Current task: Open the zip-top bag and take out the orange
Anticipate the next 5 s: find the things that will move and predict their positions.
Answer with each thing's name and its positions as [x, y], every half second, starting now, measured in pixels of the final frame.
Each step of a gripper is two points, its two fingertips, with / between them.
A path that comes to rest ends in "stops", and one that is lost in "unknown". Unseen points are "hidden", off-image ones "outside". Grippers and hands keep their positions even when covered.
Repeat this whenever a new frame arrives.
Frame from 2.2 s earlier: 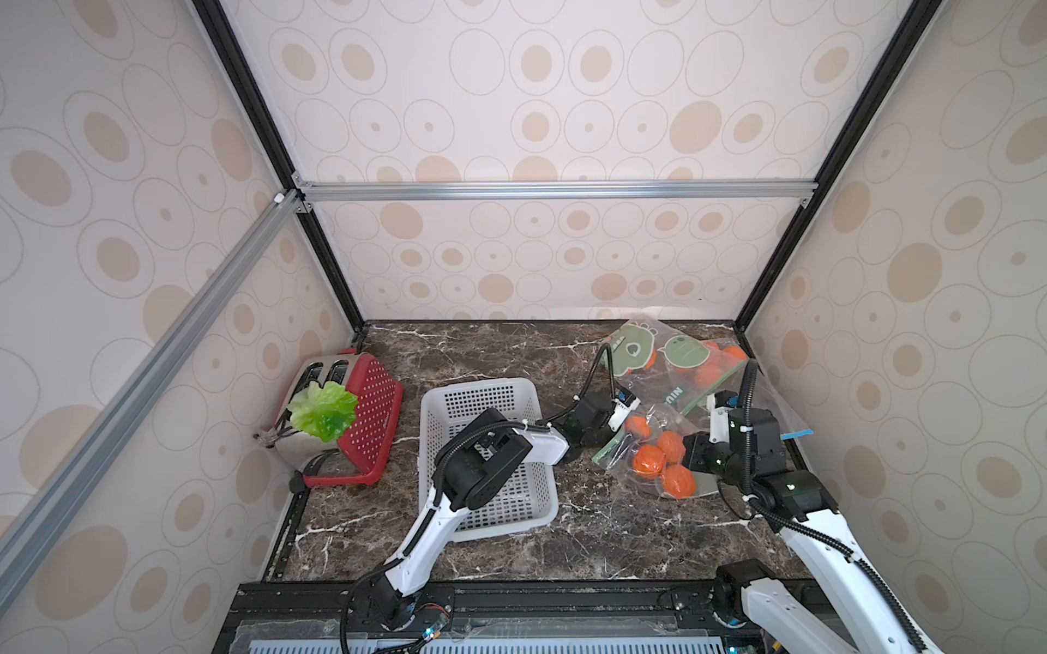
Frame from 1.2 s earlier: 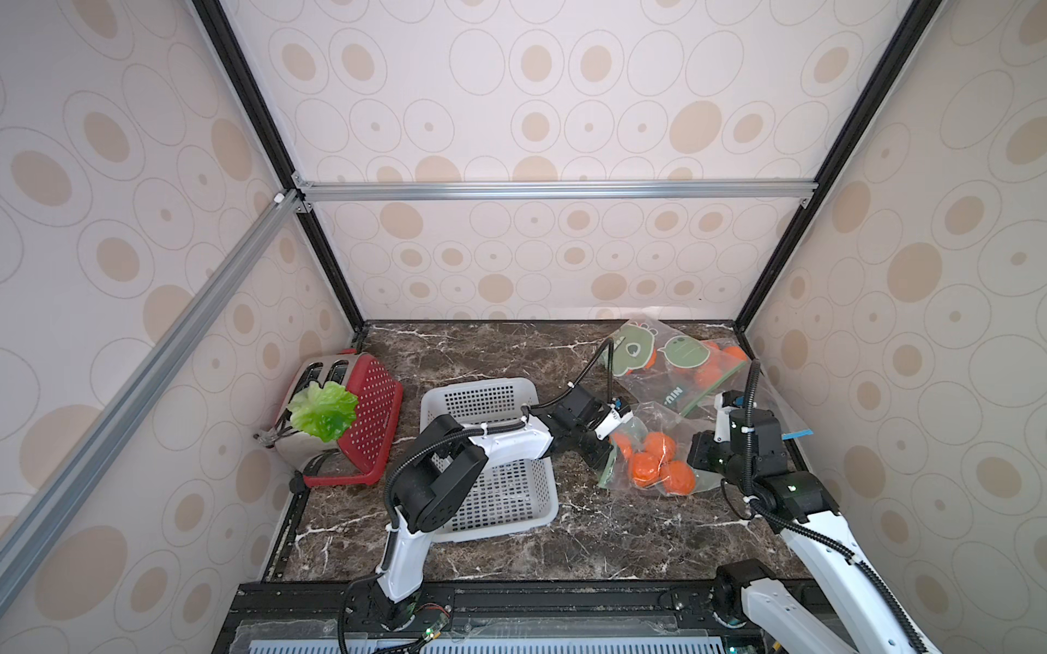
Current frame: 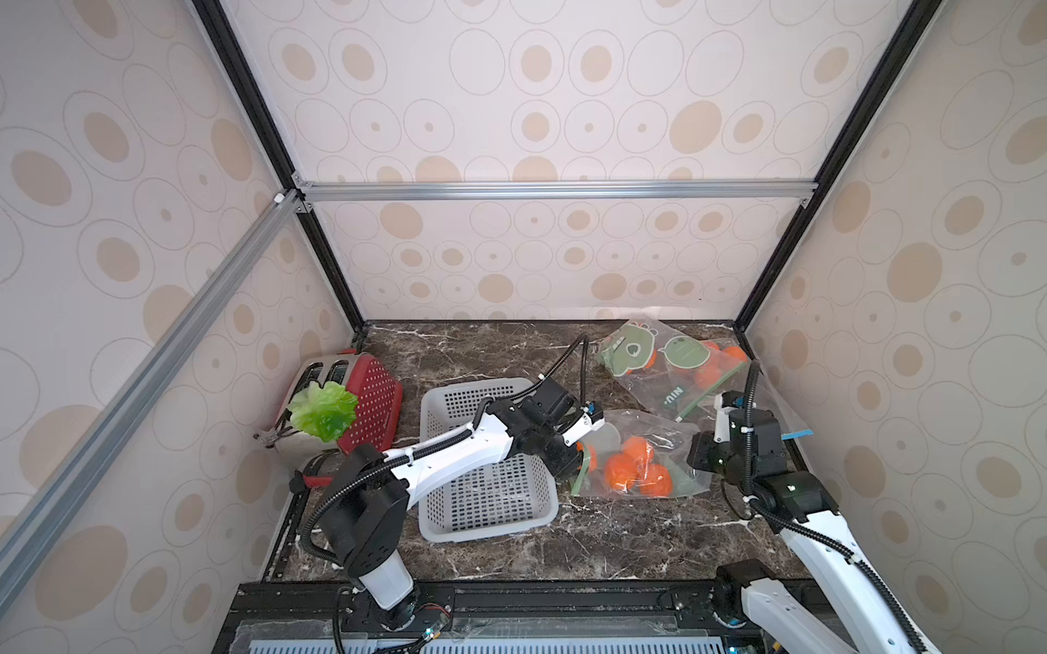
orange: [586, 458] [574, 468] [535, 453] [495, 438] hidden hidden hidden hidden hidden hidden hidden
robot's left gripper: [570, 451]/[584, 469] [564, 463]/[577, 480] [535, 430]/[553, 446] [471, 442]/[494, 447] [484, 440]/[512, 448] [550, 448]/[560, 456] [570, 457]/[576, 463] [578, 462]/[583, 468] [597, 456]/[606, 466] [599, 462]/[612, 475] [616, 470]/[633, 500]

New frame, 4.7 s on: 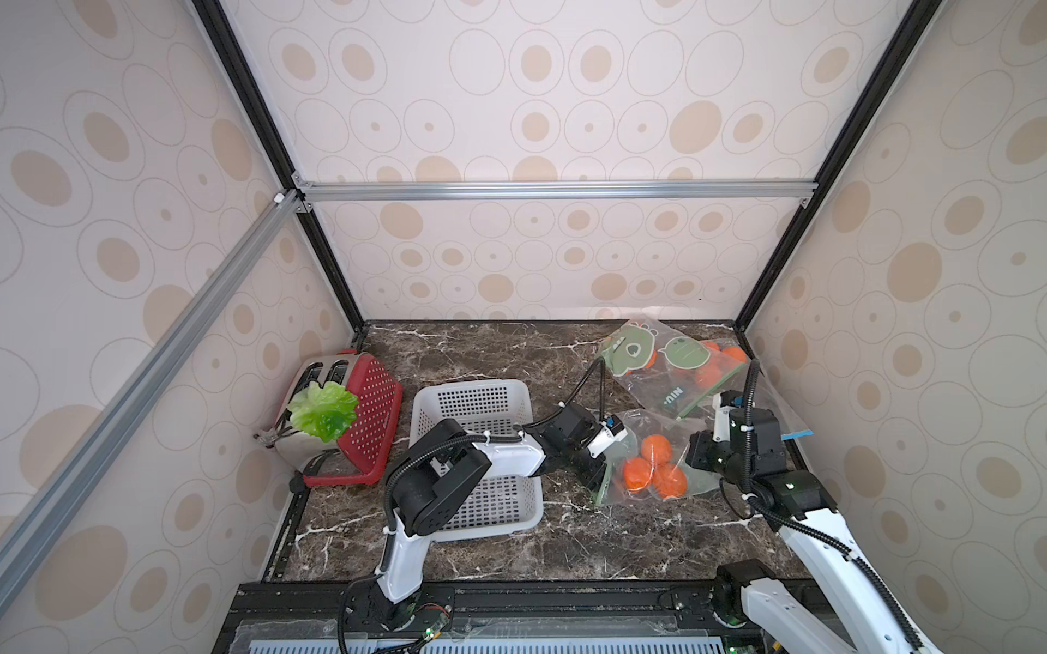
clear zip-top bag with green seal: [656, 456] [661, 462] [667, 466] [662, 467] [657, 468] [651, 469] [644, 471] stops
orange: [635, 474] [641, 479] [645, 477] [628, 477] [611, 476] [594, 476] [574, 480] [538, 446] [508, 416] hidden hidden
robot's left gripper: [605, 462]/[621, 481] [620, 465]/[637, 498] [634, 467]/[651, 502] [632, 470]/[644, 493] [603, 472]/[616, 496] [582, 473]/[596, 498] [561, 472]/[575, 498] [541, 447]/[559, 471] [481, 415]/[506, 423] [486, 415]/[510, 419] [488, 414]/[518, 419]

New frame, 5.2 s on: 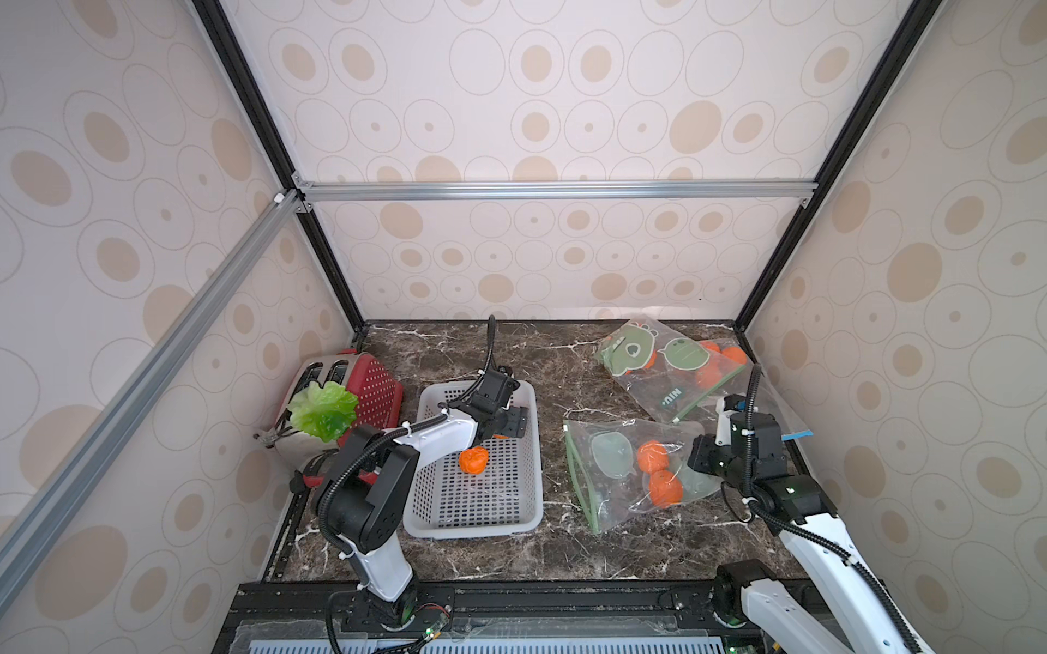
orange: [663, 486] [663, 486] [663, 486] [663, 486] [660, 484] [647, 479] [635, 479] stops
orange: [651, 458] [651, 458] [651, 458] [651, 458] [649, 456] [637, 448] [625, 450] stops
robot's left gripper: [488, 412]/[521, 418] [508, 400]/[534, 408] [558, 461]/[567, 470] [572, 477]/[580, 485] [589, 474]/[596, 482] [591, 481]/[600, 491] [592, 484]/[600, 494] [591, 484]/[596, 491] [592, 486]/[593, 487] [607, 481]/[610, 485] [607, 480]/[614, 490]
robot's right gripper: [697, 441]/[697, 442] [697, 442]/[697, 442] [697, 442]/[697, 442] [697, 442]/[697, 442] [694, 441]/[694, 442] [675, 430]/[676, 430] [682, 436]/[683, 437] stops

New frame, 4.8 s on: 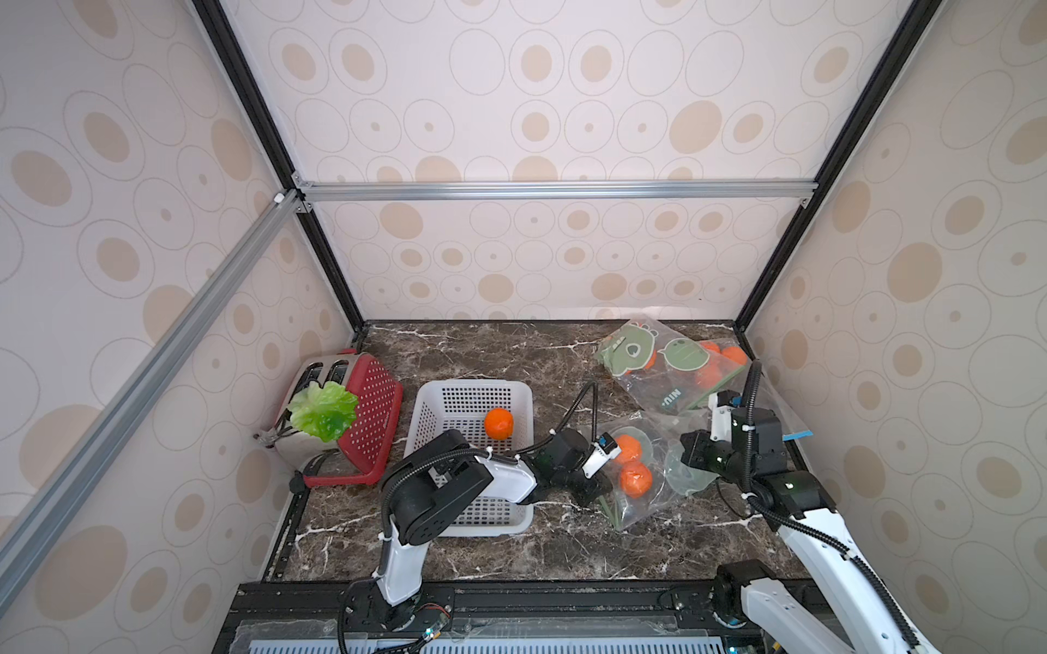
clear zip-top bag with green seal: [653, 468] [654, 466] [656, 464] [663, 463] [670, 463] [676, 465] [677, 466] [677, 468] [675, 469] [668, 470] [661, 471]
orange: [635, 479] [635, 479] [635, 479] [644, 481] [653, 482] [663, 483] [665, 486] [665, 489] [653, 492] [635, 486] [615, 477]
robot's left gripper: [606, 481]/[612, 490] [603, 475]/[617, 494] [608, 475]/[623, 496] [620, 470]/[635, 494] [639, 468]/[655, 496] [649, 475]/[665, 504] [656, 477]/[673, 504] [659, 480]/[671, 500] [647, 482]/[660, 503] [621, 486]/[633, 507] [604, 476]/[618, 498]

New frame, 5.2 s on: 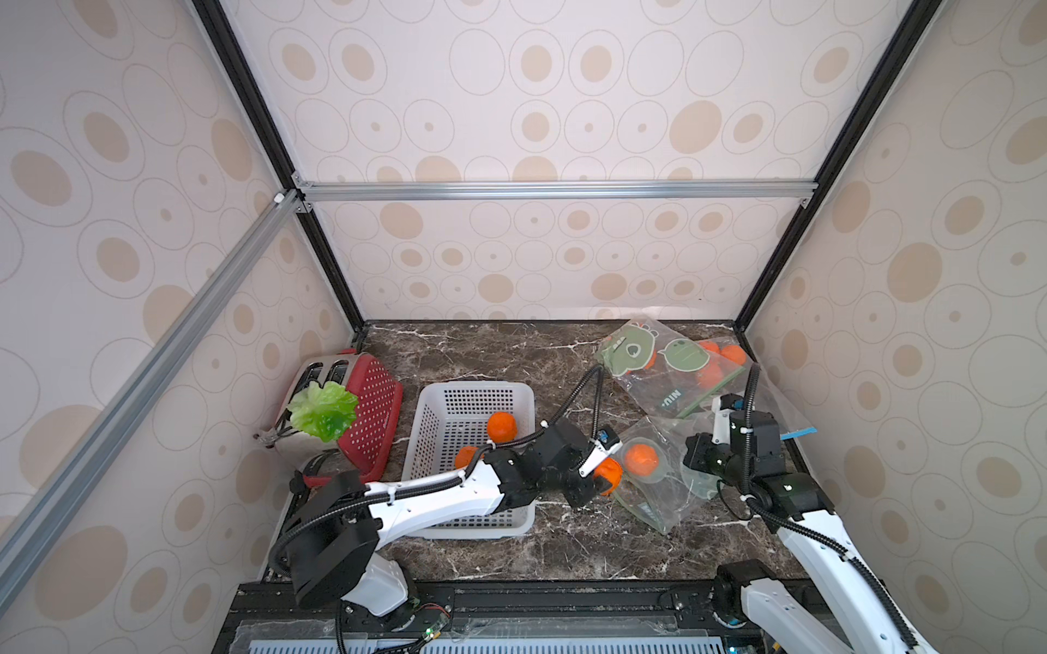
orange: [607, 474] [548, 423] hidden hidden hidden hidden [450, 422] stops
robot's left gripper: [592, 461]/[607, 483] [481, 404]/[505, 410] [441, 413]/[464, 413] [442, 418]/[464, 418] [434, 419]/[468, 418] [474, 406]/[503, 411] [581, 473]/[594, 487] [599, 498]/[609, 510] [624, 487]/[632, 495] [623, 496]/[629, 503] [621, 478]/[639, 496]

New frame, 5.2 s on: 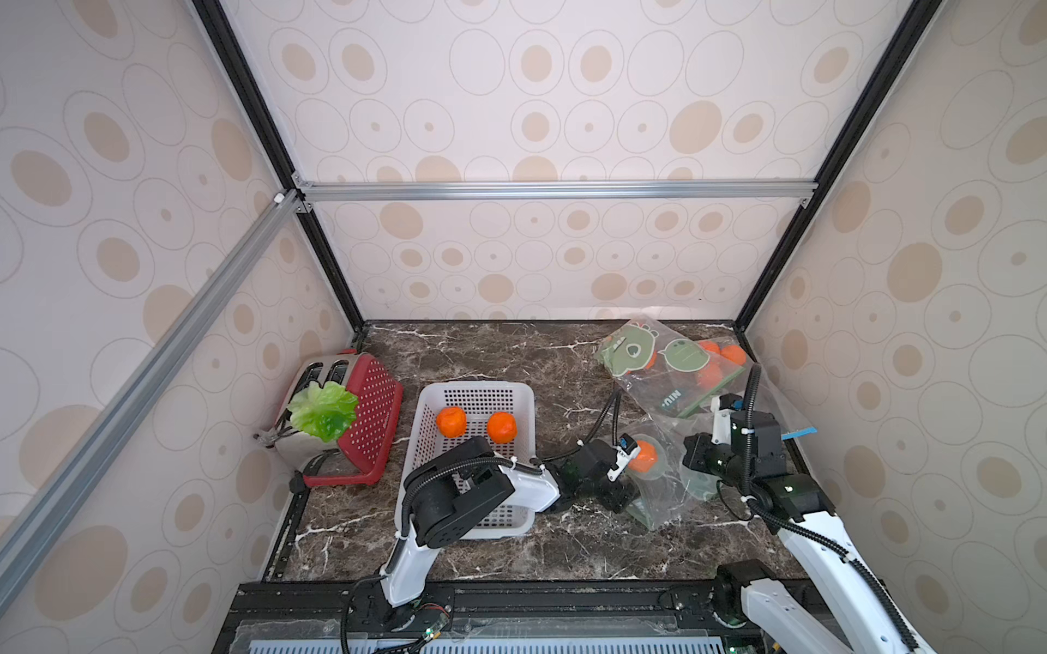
orange: [641, 456] [645, 453] [652, 446] [659, 440] [666, 437] [659, 443] [631, 468] [616, 478] [601, 488] [573, 471] [527, 415]
robot's left gripper: [617, 471]/[639, 493] [629, 455]/[652, 480] [641, 440]/[666, 465] [641, 434]/[668, 456] [647, 437]/[665, 452] [642, 442]/[659, 458] [614, 467]/[629, 484] [599, 479]/[612, 498] [586, 488]/[599, 508] [560, 493]/[573, 514] [507, 421]/[528, 432]

